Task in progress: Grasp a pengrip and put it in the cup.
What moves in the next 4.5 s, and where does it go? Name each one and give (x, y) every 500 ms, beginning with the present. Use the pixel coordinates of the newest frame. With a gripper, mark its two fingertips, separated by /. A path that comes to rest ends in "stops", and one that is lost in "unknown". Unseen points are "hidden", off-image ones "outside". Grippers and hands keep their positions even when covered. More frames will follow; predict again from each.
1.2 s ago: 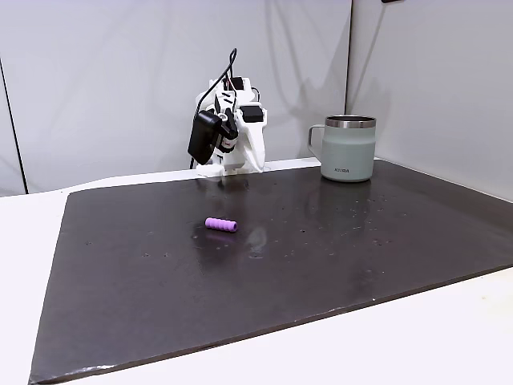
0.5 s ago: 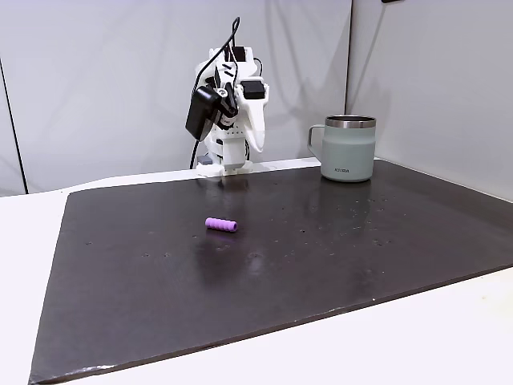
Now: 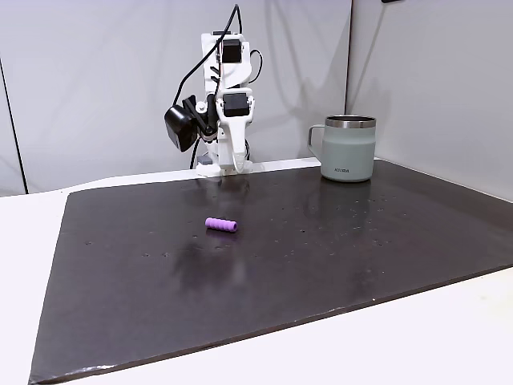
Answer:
purple pen grip: (221, 225) (221, 225) (221, 225) (221, 225) (221, 225) (246, 184) (271, 143) (299, 118) (327, 102) (345, 93)
white robot gripper: (240, 172)/(239, 170) (217, 192)/(217, 188) (212, 201)/(212, 196) (215, 214)/(216, 209) (216, 231)/(217, 225) (240, 189)/(240, 184) (265, 146)/(263, 143) (294, 120)/(291, 118) (328, 104)/(323, 103) (348, 95)/(342, 94)

